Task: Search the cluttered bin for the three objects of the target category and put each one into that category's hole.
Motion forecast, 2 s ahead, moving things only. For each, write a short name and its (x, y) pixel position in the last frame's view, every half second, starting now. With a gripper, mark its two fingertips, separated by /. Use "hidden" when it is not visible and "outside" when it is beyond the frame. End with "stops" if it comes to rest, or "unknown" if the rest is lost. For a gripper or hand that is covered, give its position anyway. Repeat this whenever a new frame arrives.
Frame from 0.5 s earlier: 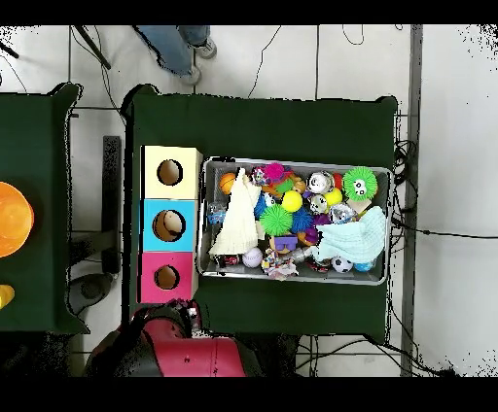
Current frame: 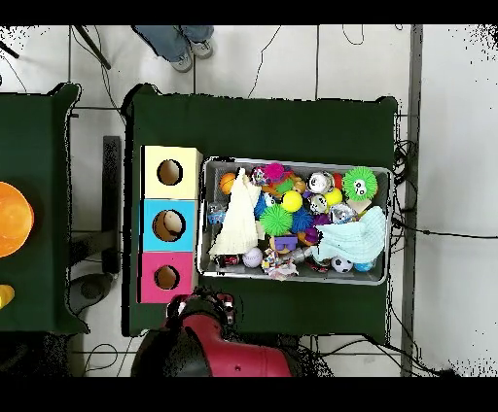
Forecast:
gripper: (215, 285)/(215, 285) (217, 277)/(217, 277) (195, 284)/(195, 284) (196, 280)/(196, 280) (217, 270)/(217, 270)

